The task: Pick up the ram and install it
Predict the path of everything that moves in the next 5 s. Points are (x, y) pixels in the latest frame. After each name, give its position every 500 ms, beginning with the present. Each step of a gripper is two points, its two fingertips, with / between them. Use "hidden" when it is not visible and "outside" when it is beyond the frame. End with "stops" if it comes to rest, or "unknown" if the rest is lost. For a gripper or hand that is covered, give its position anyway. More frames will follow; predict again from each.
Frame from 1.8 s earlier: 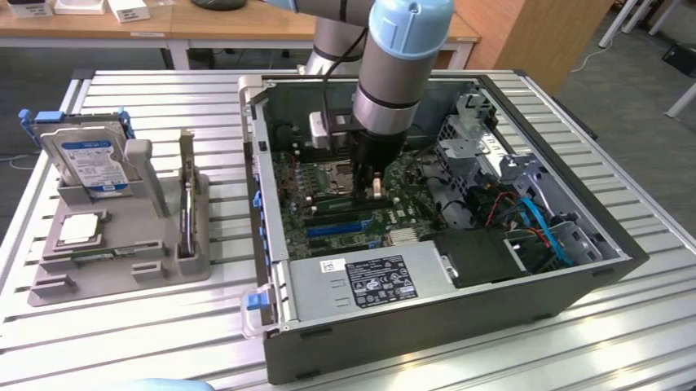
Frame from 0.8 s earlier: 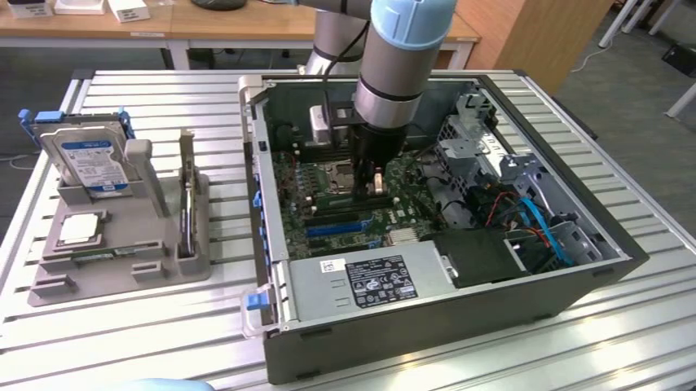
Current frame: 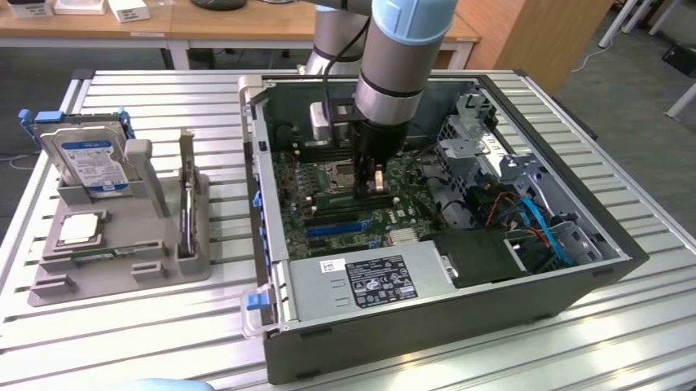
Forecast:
green RAM stick: (352, 198) (352, 197) (352, 196) (352, 195) (352, 195) (351, 194) (350, 193) (350, 190) (351, 187) (351, 184) (353, 182)
robot gripper: (360, 195)/(359, 191) (360, 195)/(359, 190) (361, 194)/(360, 189) (361, 193)/(360, 189) (359, 193)/(358, 189) (358, 193)/(357, 189) (356, 192)/(355, 188) (356, 189)/(355, 185) (356, 187)/(355, 182) stops

